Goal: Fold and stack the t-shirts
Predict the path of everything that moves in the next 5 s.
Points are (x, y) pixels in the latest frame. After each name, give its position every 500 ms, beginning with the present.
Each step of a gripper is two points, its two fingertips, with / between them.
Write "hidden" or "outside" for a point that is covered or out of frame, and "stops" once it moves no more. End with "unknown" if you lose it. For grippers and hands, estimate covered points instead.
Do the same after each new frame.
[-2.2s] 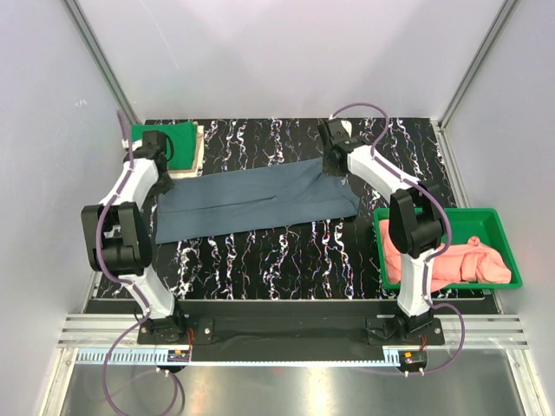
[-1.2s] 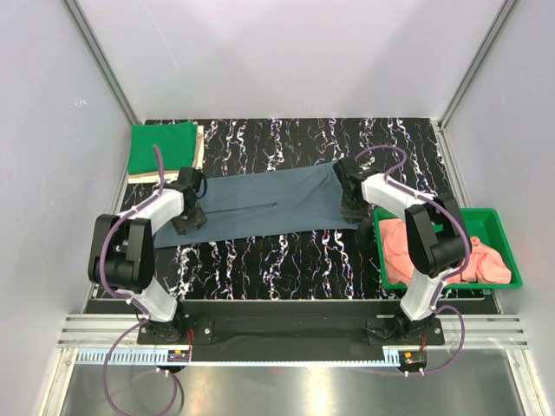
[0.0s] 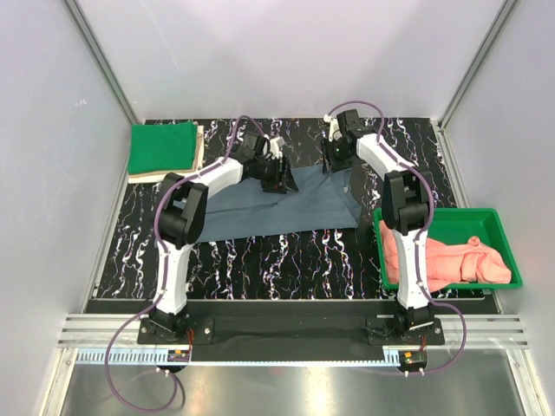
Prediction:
robot's left gripper: (286, 192)/(297, 190) (289, 195)/(296, 194) (293, 201)/(300, 200) (293, 202)/(301, 201) (293, 202)/(301, 202) (279, 189)/(291, 188) (280, 184)/(290, 182) (287, 185)/(296, 183) (272, 169)/(279, 166) (275, 192)/(284, 189) (274, 208)/(284, 206)
robot's right gripper: (324, 172)/(332, 171) (325, 166)/(325, 166) (323, 166)/(330, 165) (322, 170)/(328, 169) (322, 167)/(322, 167) (322, 162)/(322, 162) (320, 163)/(320, 163) (319, 153)/(319, 153) (317, 159)/(317, 159) (332, 169)/(332, 169) (335, 186)/(338, 187)

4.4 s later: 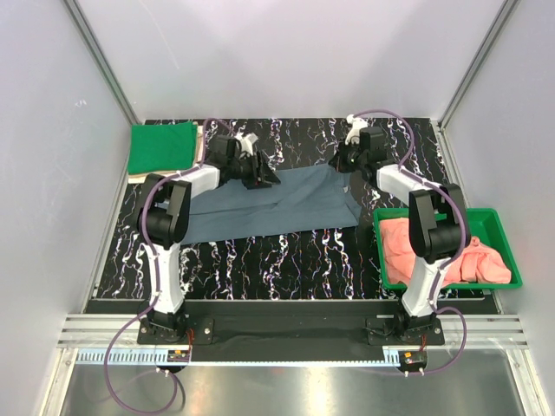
robot's left gripper: (272, 185)/(280, 182) (272, 207)/(282, 204) (279, 196)/(290, 195) (284, 190)/(295, 189) (262, 206)/(274, 204) (262, 204)/(274, 202) (262, 204)/(274, 202) (262, 204)/(274, 202) (252, 211)/(265, 208) (250, 214)/(263, 211) (249, 217)/(262, 214)
robot's right gripper: (330, 162)/(330, 162) (335, 183)/(336, 183) (333, 177)/(338, 179) (313, 176)/(320, 176) (303, 184)/(310, 181) (304, 190)/(308, 186) (305, 190)/(310, 186) (306, 191)/(309, 188) (306, 180)/(306, 180) (307, 189)/(310, 187) (309, 189)/(309, 189)

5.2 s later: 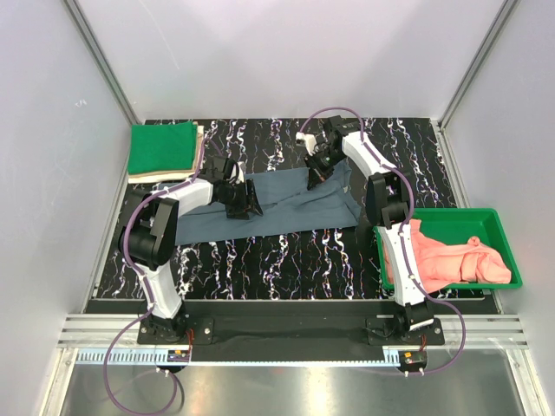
robot's left gripper: (248, 217)/(261, 214) (248, 217)/(262, 214) (258, 189)/(272, 186) (285, 188)/(298, 187) (298, 200)/(307, 201) (299, 204)/(310, 206) (289, 183)/(301, 183) (308, 206)/(310, 206) (302, 208)/(306, 208) (301, 202)/(301, 203) (298, 208)/(306, 210)
robot's right gripper: (308, 189)/(308, 189) (306, 175)/(306, 175) (329, 170)/(335, 168) (331, 174)/(338, 173) (332, 188)/(337, 187) (336, 186)/(336, 186) (336, 188)/(336, 188) (337, 194)/(337, 194) stops

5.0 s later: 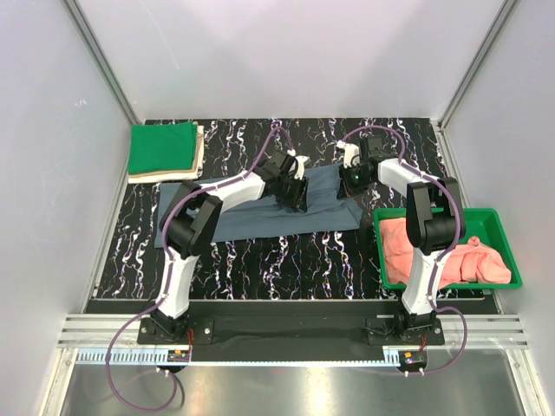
robot's left gripper: (298, 208)/(306, 210) (281, 190)/(291, 192) (294, 196)/(299, 198) (297, 197)/(301, 199) (300, 200)/(300, 200) (300, 194)/(300, 194) (293, 182)/(293, 182) (281, 183)/(281, 183) (276, 182)/(278, 182) (258, 183)/(262, 183) (234, 207)/(239, 205)
robot's right gripper: (339, 198)/(339, 198) (339, 197)/(339, 197) (339, 197)/(339, 197) (339, 197)/(339, 197) (339, 197)/(339, 197) (338, 193)/(338, 193) (333, 174)/(333, 174) (328, 169)/(328, 169) (325, 167)/(329, 167) (330, 174)/(333, 175) (336, 193)/(339, 194)

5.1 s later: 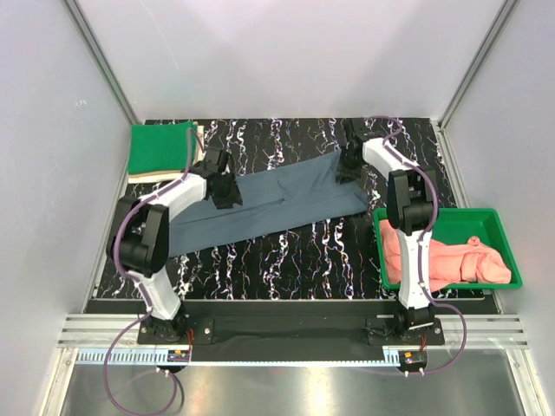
slate-blue t-shirt: (263, 205) (284, 191) (288, 189) (281, 196) (283, 193) (290, 190) (290, 197) (289, 208) (291, 211) (296, 208) (300, 208)
robot's left gripper: (233, 206)/(241, 203) (245, 208)/(252, 206) (237, 239)/(243, 236) (244, 247)/(253, 242) (243, 220)/(254, 216) (237, 217)/(247, 214) (230, 237)/(239, 233) (245, 253)/(255, 249) (230, 227)/(241, 224) (229, 239)/(243, 237) (244, 252)/(244, 252)
robot's right gripper: (338, 182)/(341, 183) (349, 149)/(354, 151) (352, 132)/(360, 136) (351, 172)/(353, 173) (358, 173)/(359, 174) (362, 157)/(366, 159) (363, 154)/(368, 157) (347, 173)/(352, 176) (356, 165)/(358, 167) (358, 155)/(364, 158) (357, 156)/(364, 161)

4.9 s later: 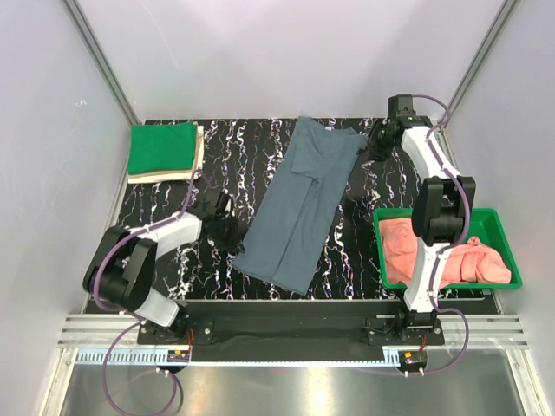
slate-blue t-shirt: (300, 205) (298, 218) (297, 220) (297, 220) (297, 220) (302, 220) (304, 219) (304, 218) (305, 218) stops
robot's left gripper: (244, 250)/(244, 250) (249, 274)/(249, 274) (254, 238)/(264, 234) (282, 243)/(289, 242) (306, 266)/(313, 267) (317, 268)/(322, 269) (311, 256)/(324, 257) (257, 251)/(270, 250) (264, 266)/(264, 266) (269, 269)/(269, 269) (267, 272)/(272, 270)
robot's right gripper: (358, 154)/(366, 159) (344, 160)/(352, 164) (348, 152)/(355, 156) (350, 148)/(356, 153) (348, 146)/(351, 150) (347, 143)/(347, 143) (346, 137)/(349, 141) (358, 132)/(363, 137) (301, 149)/(306, 151) (290, 167)/(295, 167) (282, 185)/(288, 183)

